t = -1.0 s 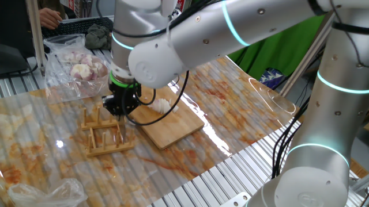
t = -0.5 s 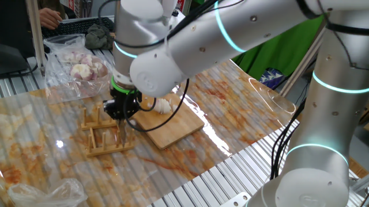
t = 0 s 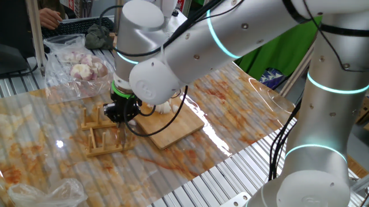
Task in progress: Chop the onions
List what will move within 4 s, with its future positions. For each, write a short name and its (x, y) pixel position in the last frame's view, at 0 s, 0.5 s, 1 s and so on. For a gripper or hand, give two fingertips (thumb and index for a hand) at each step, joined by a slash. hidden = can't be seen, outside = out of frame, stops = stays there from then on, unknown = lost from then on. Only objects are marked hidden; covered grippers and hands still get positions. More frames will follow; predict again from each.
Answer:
human hand: (60, 15)/(62, 21) (60, 15)/(62, 21) (60, 15)/(62, 21) (60, 14)/(62, 20) (60, 14)/(62, 19) (59, 14)/(62, 19) (61, 17)/(62, 23) (69, 17)/(74, 14) (88, 12)/(96, 13)
gripper: (118, 126)/(119, 126) (118, 126)/(119, 126) (114, 126)/(120, 126) (117, 120)/(122, 119) (127, 107)/(132, 107) (139, 98)/(144, 97) (150, 93)/(154, 92) (154, 90)/(154, 90) (154, 90)/(154, 90)

